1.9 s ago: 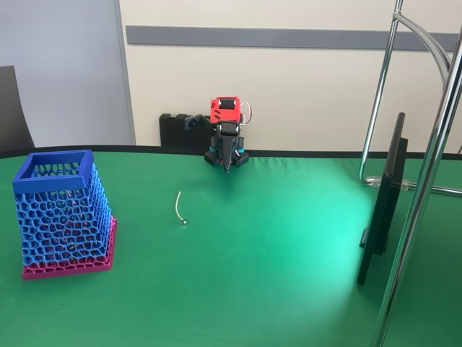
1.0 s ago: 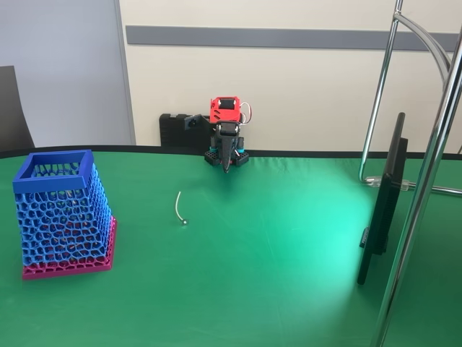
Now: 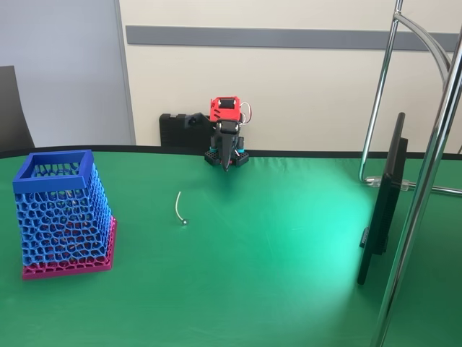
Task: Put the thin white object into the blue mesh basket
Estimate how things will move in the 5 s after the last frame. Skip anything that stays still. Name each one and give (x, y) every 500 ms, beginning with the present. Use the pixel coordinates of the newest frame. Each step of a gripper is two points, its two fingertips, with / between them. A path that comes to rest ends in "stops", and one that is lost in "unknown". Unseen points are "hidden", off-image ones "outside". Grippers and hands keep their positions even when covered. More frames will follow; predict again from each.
gripper: (226, 172)/(226, 172) (225, 168)/(225, 168) (225, 151)/(225, 151) (226, 150)/(226, 150) (206, 158)/(206, 158) (197, 173)/(197, 173) (184, 186)/(184, 186) (183, 200)/(183, 200) (179, 210)/(180, 210) (177, 214)/(184, 214) (178, 221)/(186, 221)

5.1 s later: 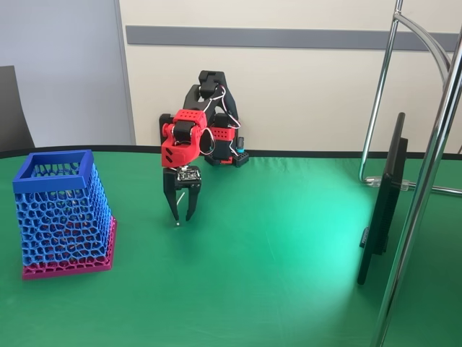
thin white curved stick with metal tip: (178, 209) (178, 209) (178, 209) (178, 209) (178, 209) (180, 209) (185, 208) (191, 201) (197, 184) (188, 157) (156, 136)
gripper: (177, 222)/(186, 222) (177, 222)/(186, 222) (173, 222)/(182, 222) (173, 224)/(181, 224) (172, 226)/(180, 226) (172, 225)/(174, 225) (174, 224)/(176, 224) (180, 217)/(181, 217) (185, 191)/(186, 191) (172, 147)/(174, 148) (134, 115)/(135, 115)

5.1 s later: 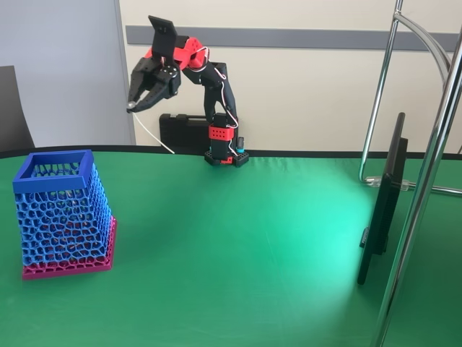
thin white curved stick with metal tip: (149, 132) (122, 118) (94, 104) (66, 90) (62, 118) (58, 146) (55, 163) (60, 163) (60, 179) (58, 189) (58, 189)
gripper: (125, 110)/(126, 110) (91, 79)/(93, 80) (76, 54)/(77, 55) (53, 50)/(54, 51) (40, 72)/(41, 73) (29, 113)/(32, 117) (26, 122)/(39, 134) (26, 119)/(40, 131) (52, 136)/(69, 147) (112, 151)/(133, 158) (187, 161)/(206, 162)

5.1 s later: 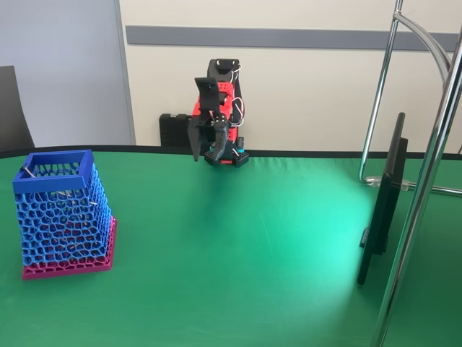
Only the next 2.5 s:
gripper: (196, 162)/(214, 162) (222, 162)/(222, 162) (221, 157)/(221, 157) (221, 160)/(221, 160) (223, 169)/(223, 169) (225, 173)/(225, 173)

